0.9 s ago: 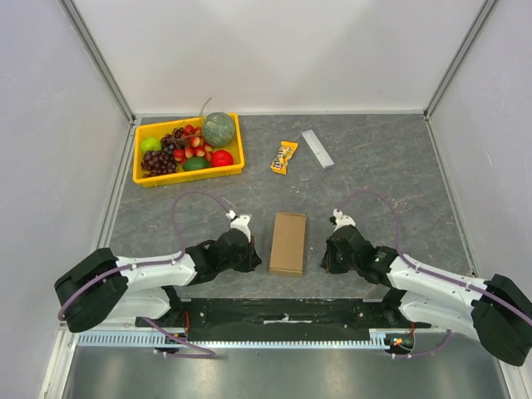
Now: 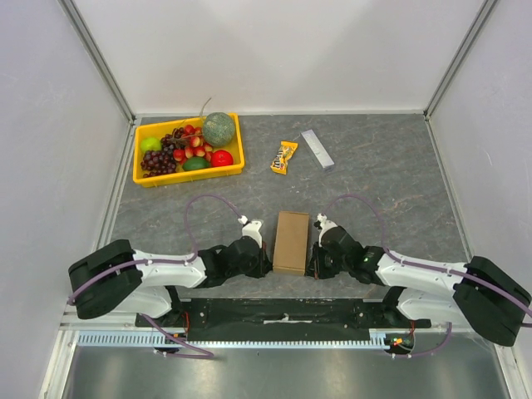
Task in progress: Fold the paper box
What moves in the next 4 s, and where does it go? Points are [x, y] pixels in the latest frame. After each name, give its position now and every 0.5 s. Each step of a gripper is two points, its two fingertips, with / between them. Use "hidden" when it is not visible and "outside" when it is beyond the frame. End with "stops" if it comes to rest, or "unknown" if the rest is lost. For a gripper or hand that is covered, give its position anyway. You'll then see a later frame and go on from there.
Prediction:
robot's left gripper: [273, 268]/[273, 268] [273, 264]/[273, 264] [259, 274]/[259, 274] [271, 258]/[271, 258] [276, 260]/[276, 260] [265, 239]/[265, 239] [273, 238]/[273, 238] [238, 229]/[255, 228] [212, 233]/[232, 232]
robot's right gripper: [305, 275]/[305, 275] [306, 275]/[306, 275] [327, 256]/[327, 256] [309, 246]/[309, 246] [311, 246]/[311, 246] [313, 227]/[313, 227] [304, 227]/[304, 227] [338, 208]/[346, 208] [350, 215]/[376, 217]

